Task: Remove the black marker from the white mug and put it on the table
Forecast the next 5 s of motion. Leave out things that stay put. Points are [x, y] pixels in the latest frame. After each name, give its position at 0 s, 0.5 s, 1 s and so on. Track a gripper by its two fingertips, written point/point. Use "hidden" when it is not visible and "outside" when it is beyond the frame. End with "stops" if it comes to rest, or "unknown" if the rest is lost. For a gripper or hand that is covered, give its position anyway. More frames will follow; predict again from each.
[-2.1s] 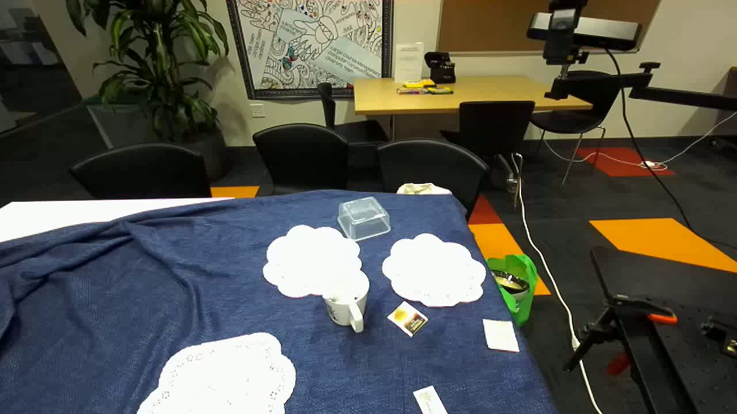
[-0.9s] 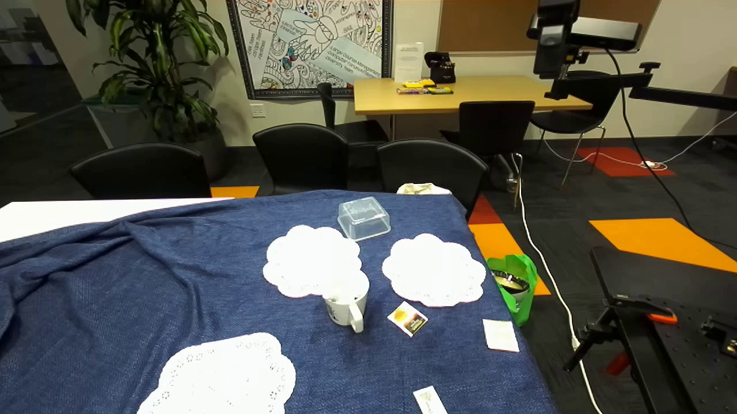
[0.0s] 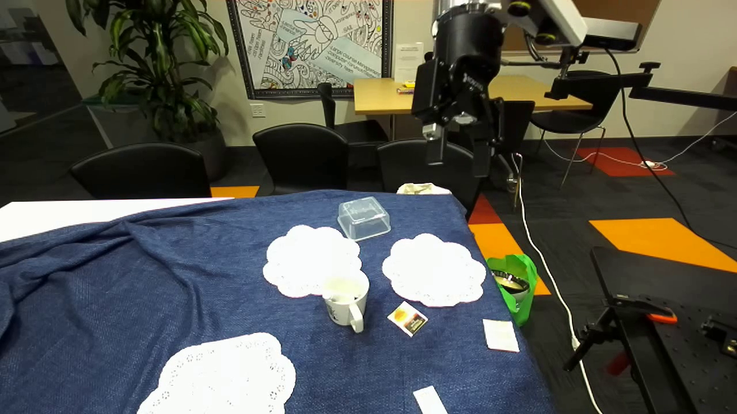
gripper: [476, 177]/[434, 165] [435, 218]/[382, 208] [416, 253]/[362, 246] [412, 264]/[358, 257] [406, 264]/[353, 253] [387, 269]/[339, 253] [379, 288]/[335, 273] [365, 295]/[332, 282] [353, 291]/[322, 278] [352, 297]/[321, 284] [339, 298]/[331, 295]

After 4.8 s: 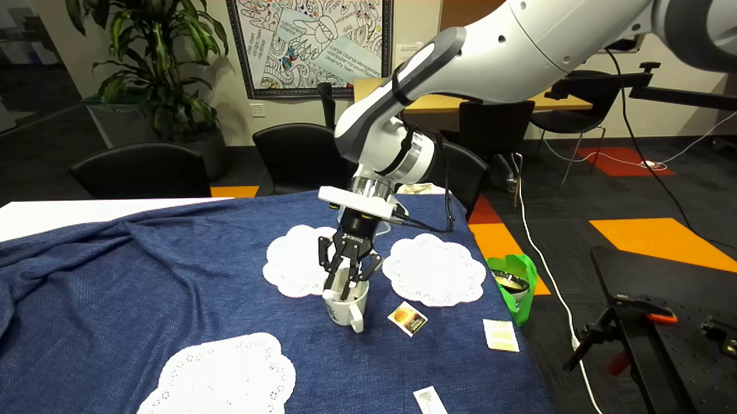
white marker with black cap: [340, 299] [342, 289] [345, 278] [348, 275] [349, 295] [345, 313] [334, 296] [319, 301] [307, 326] [296, 352] [282, 366]
gripper: [344, 299]/[327, 292] [339, 298]/[330, 294] [344, 284]/[335, 281] [353, 272]/[342, 268] [351, 299]/[339, 299] [351, 316]/[339, 317] [342, 295]/[332, 298] [333, 302]/[325, 309] [323, 342]/[316, 352] [313, 363]/[306, 372] [308, 366]/[300, 378]

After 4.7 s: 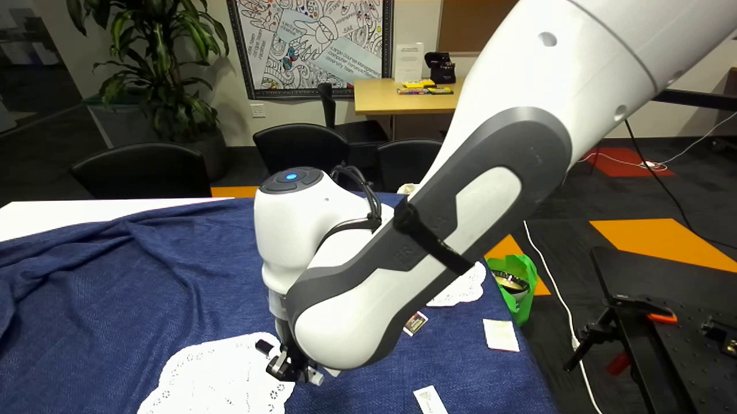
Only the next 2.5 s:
white marker with black cap: [290, 363] [275, 369] [260, 375] [254, 377] stops
gripper: [309, 366]/[302, 375] [304, 356]/[285, 378] [292, 316]/[250, 353] [290, 306]/[246, 343] [291, 297]/[242, 333] [300, 261]/[246, 292]

